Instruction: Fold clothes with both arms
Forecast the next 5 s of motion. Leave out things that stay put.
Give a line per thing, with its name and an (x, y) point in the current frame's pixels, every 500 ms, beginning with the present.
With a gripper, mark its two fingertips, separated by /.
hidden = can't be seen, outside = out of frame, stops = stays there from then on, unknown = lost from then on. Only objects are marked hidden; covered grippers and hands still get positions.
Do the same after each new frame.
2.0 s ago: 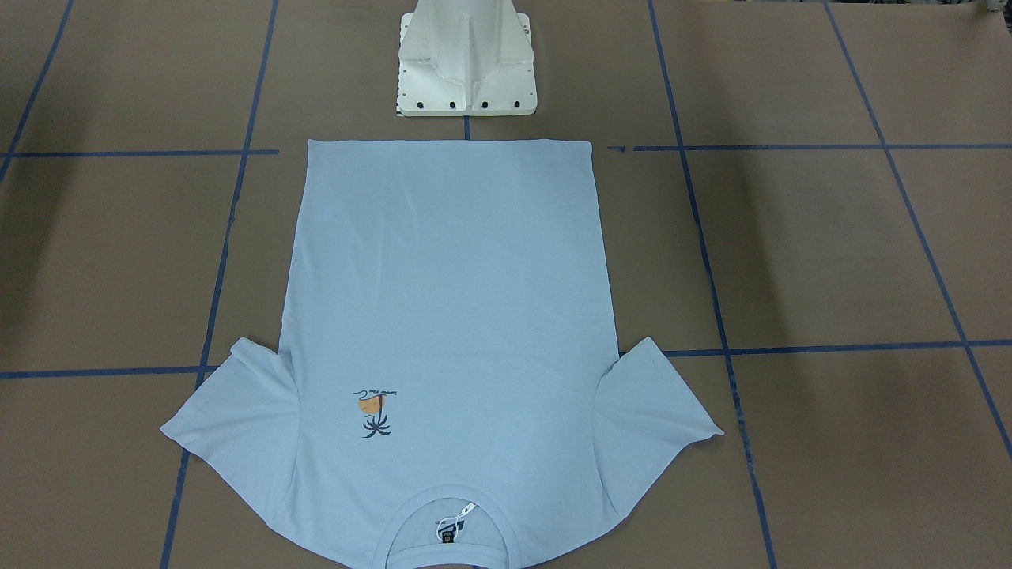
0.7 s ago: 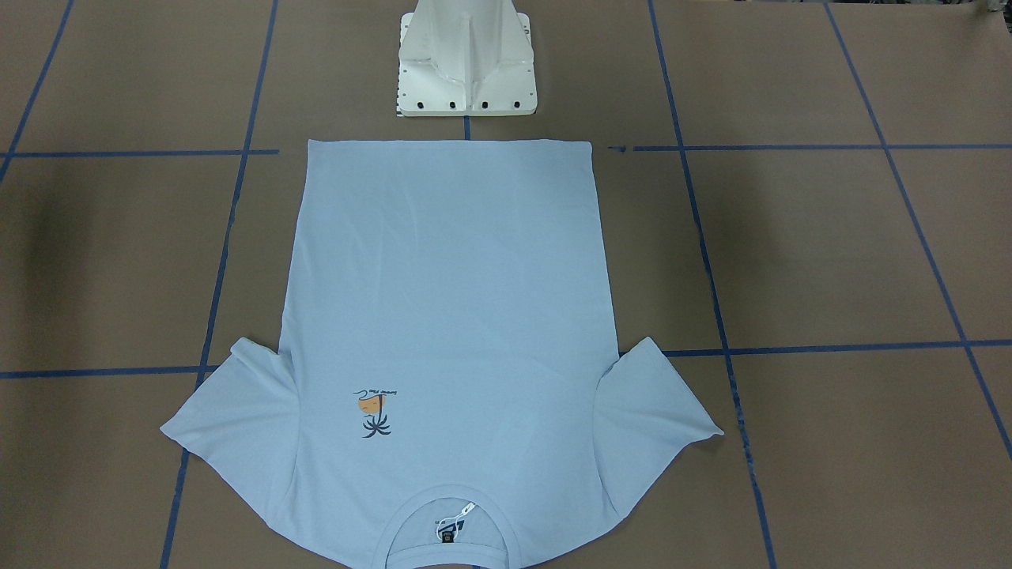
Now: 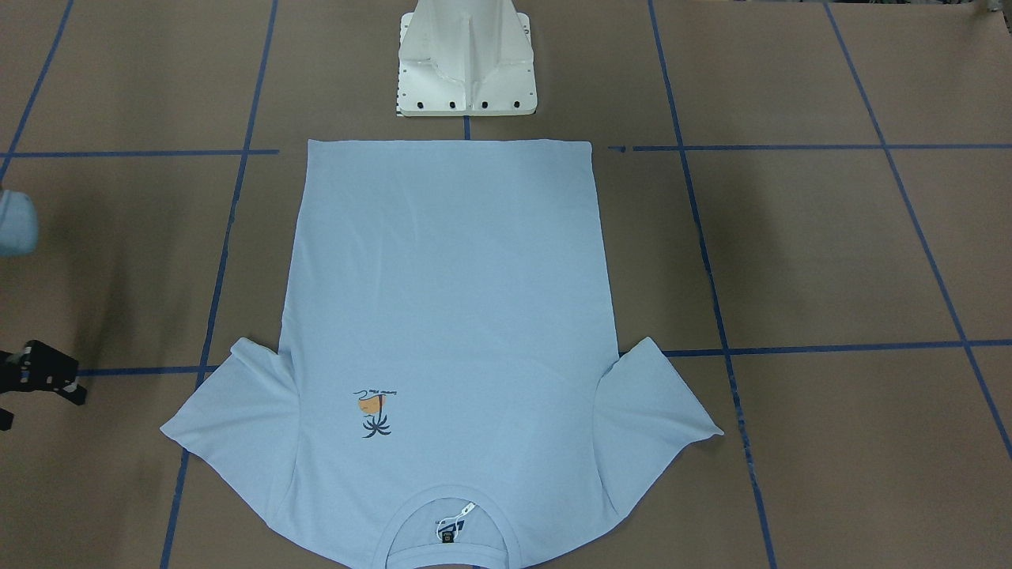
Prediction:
light blue T-shirt: (448, 371) (448, 371) (448, 371) (448, 371) (450, 371) (456, 368) (462, 365) stops
robot's left gripper: outside outside outside outside outside outside outside outside outside/(973, 324) (877, 383)/(814, 374) (775, 414)/(721, 415)
robot's right gripper: (76, 398)/(8, 421) (171, 404)/(107, 423) (193, 415)/(137, 432) (192, 418)/(153, 430) (183, 428)/(180, 429) (215, 422)/(215, 422) (337, 415)/(336, 416) (386, 455)/(385, 456) (407, 450)/(364, 457) (395, 377)/(328, 382) (342, 346)/(276, 350)

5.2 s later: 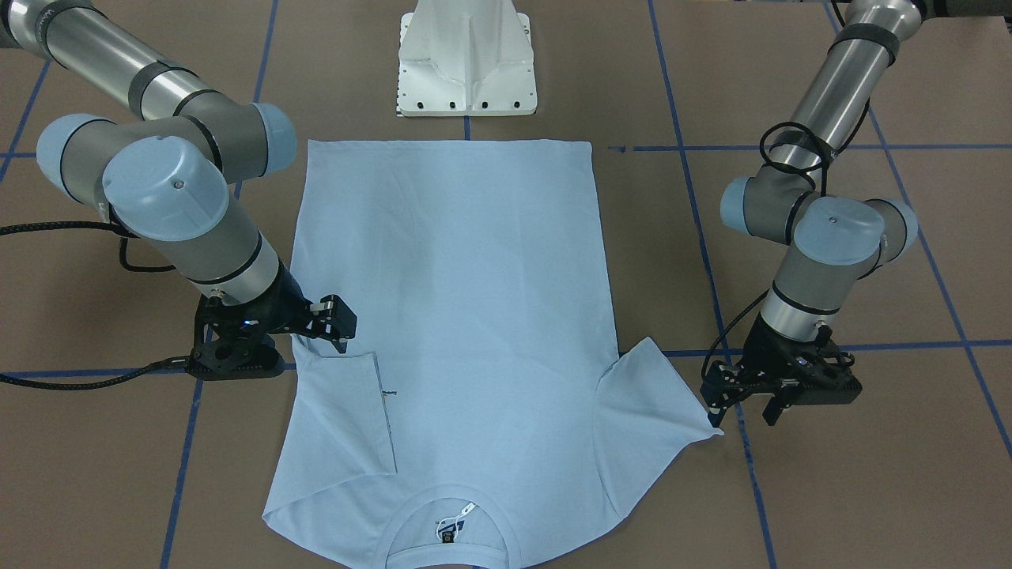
robot's left gripper: (765, 422)/(714, 423) (741, 432)/(697, 432) (731, 437)/(690, 436) (726, 439)/(691, 437) (722, 439)/(691, 436) (708, 438)/(698, 437) (689, 429)/(689, 429) (595, 413)/(594, 414) (529, 437)/(529, 437) (539, 442)/(513, 446) (566, 425)/(506, 432)

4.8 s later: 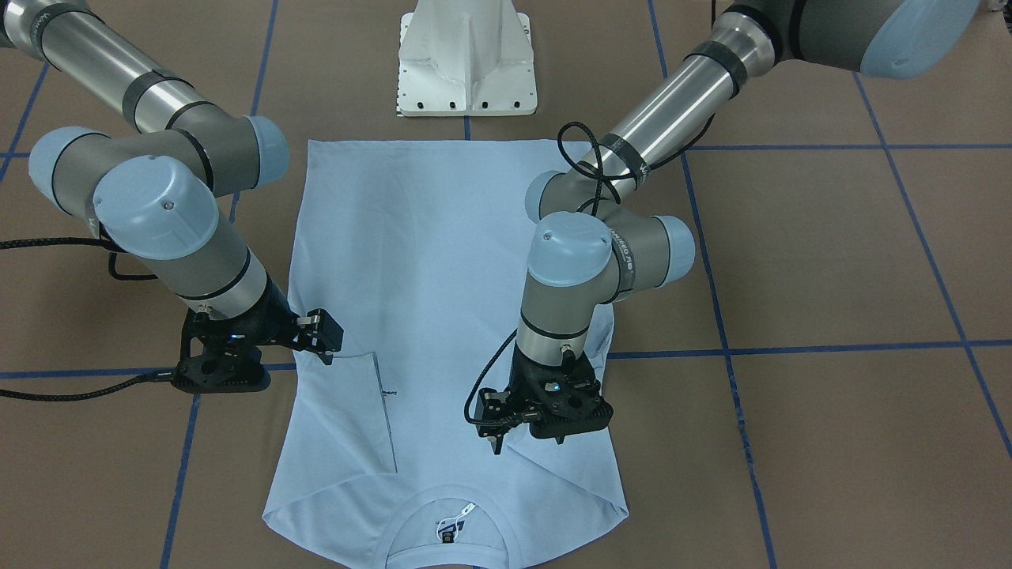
robot's left gripper: (551, 441)/(501, 449) (589, 398)/(529, 403) (645, 322)/(583, 319) (661, 283)/(598, 278) (663, 265)/(600, 258) (664, 262)/(601, 255) (664, 262)/(601, 255) (664, 262)/(601, 255) (662, 261)/(599, 254) (657, 238)/(601, 237) (636, 179)/(588, 185)
robot's right gripper: (327, 359)/(261, 361) (333, 350)/(270, 353) (345, 278)/(290, 279) (335, 194)/(285, 192) (344, 163)/(297, 161) (339, 158)/(295, 156) (331, 156)/(309, 155) (324, 152)/(310, 151) (315, 151)/(313, 151) (324, 144)/(323, 144) (330, 144)/(329, 144)

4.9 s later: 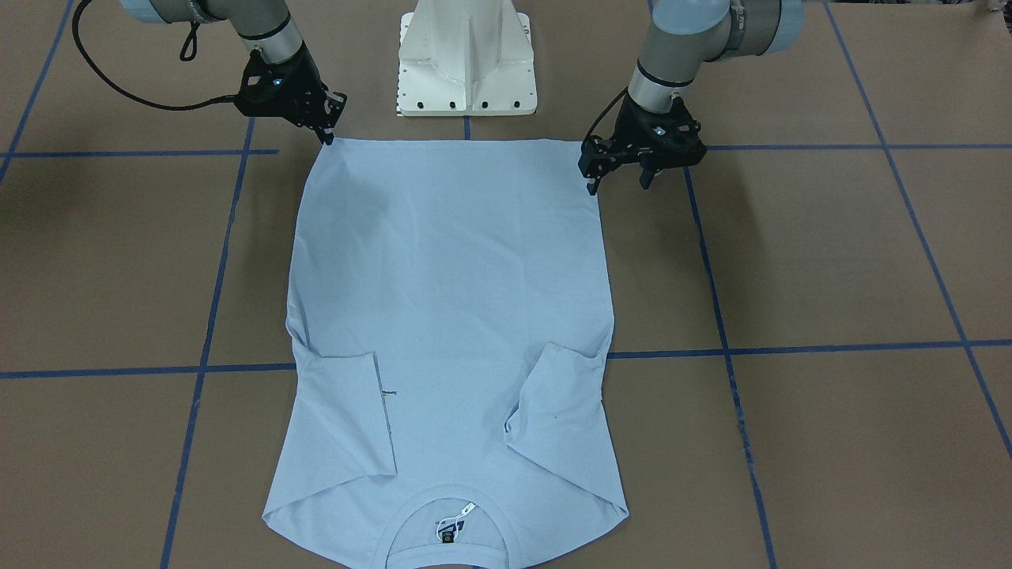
light blue T-shirt: (451, 359) (451, 359) (451, 359) (451, 359) (451, 359) (451, 359) (451, 359) (451, 356) (452, 350) (455, 314) (458, 274)
robot's left gripper: (640, 189)/(592, 194) (615, 153)/(571, 162) (609, 146)/(568, 156) (606, 147)/(570, 156) (601, 148)/(571, 155) (592, 148)/(573, 153) (590, 146)/(572, 151) (580, 148)/(580, 148) (583, 128)/(582, 128) (580, 70)/(579, 70) (579, 30)/(578, 30)
robot's right gripper: (330, 144)/(329, 144) (330, 146)/(329, 146) (334, 146)/(333, 146) (333, 147)/(332, 147) (332, 148)/(330, 148) (330, 149)/(329, 149) (330, 149)/(329, 149) (329, 149)/(328, 149) (327, 141)/(326, 141) (317, 98)/(316, 98) (297, 38)/(296, 38)

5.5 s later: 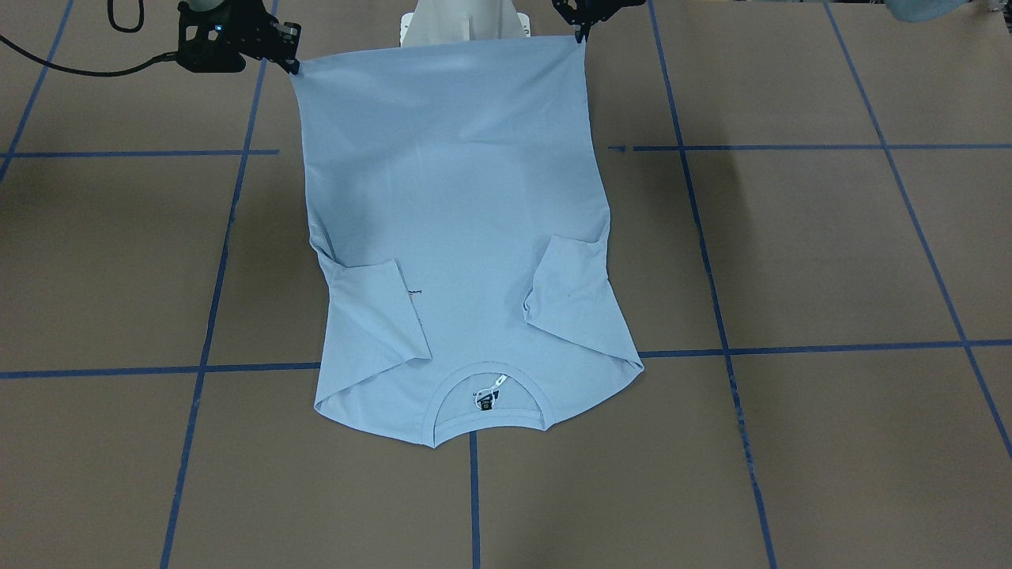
light blue T-shirt: (460, 237) (466, 271) (470, 297) (471, 308) (472, 318) (474, 326) stops
robot's left gripper: (580, 41)/(580, 42) (602, 84)/(601, 84) (611, 142)/(610, 142) (645, 196)/(644, 197) (657, 261)/(656, 261) (662, 333)/(661, 333) (668, 348)/(667, 348) (660, 350)/(659, 350) (661, 353)/(660, 353) (658, 354)/(656, 355) (662, 355)/(648, 360)
robot's right gripper: (297, 72)/(296, 72) (309, 143)/(308, 143) (314, 215)/(313, 215) (307, 272)/(306, 272) (312, 336)/(311, 335) (321, 364)/(320, 364) (325, 385)/(323, 385) (324, 391)/(323, 391) (315, 394)/(314, 393) stops

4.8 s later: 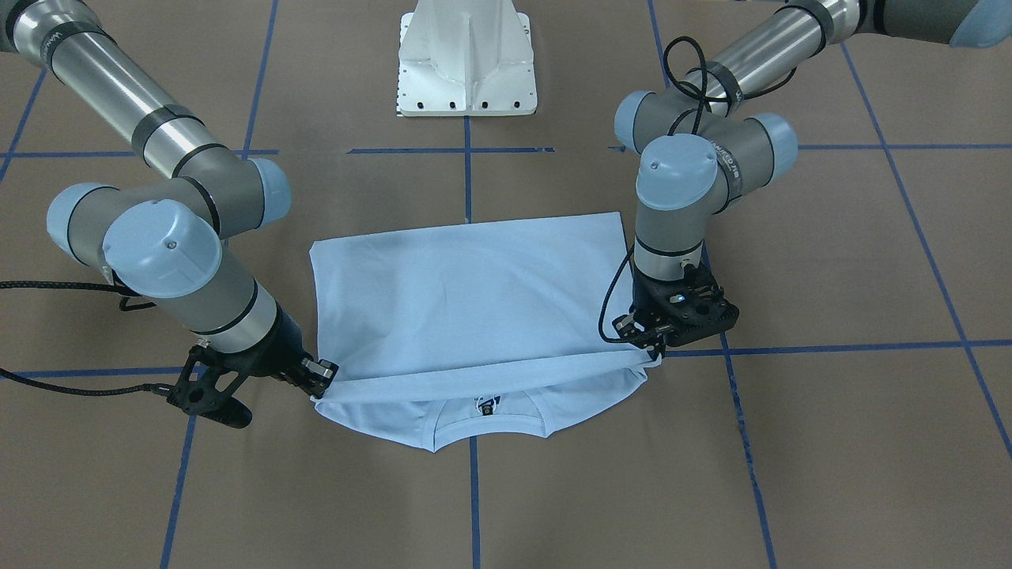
light blue T-shirt: (474, 329) (474, 329) (474, 329) (474, 329) (474, 329) (473, 326) (465, 316) (414, 264) (394, 238) (385, 223) (381, 215)
robot's left gripper: (656, 356)/(655, 357) (674, 348)/(634, 361) (675, 324)/(619, 339) (669, 313)/(610, 321) (673, 302)/(614, 309) (677, 294)/(618, 302) (673, 291)/(613, 294) (679, 278)/(618, 277) (673, 266)/(612, 265) (655, 248)/(596, 245) (608, 200)/(557, 204)
robot's right gripper: (320, 392)/(319, 392) (332, 394)/(301, 387) (341, 320)/(289, 317) (337, 258)/(288, 259) (341, 247)/(294, 248) (331, 247)/(316, 248) (316, 224)/(315, 224) (292, 150)/(292, 150) (293, 89)/(292, 89) (313, 79)/(284, 84) (328, 116)/(281, 125)

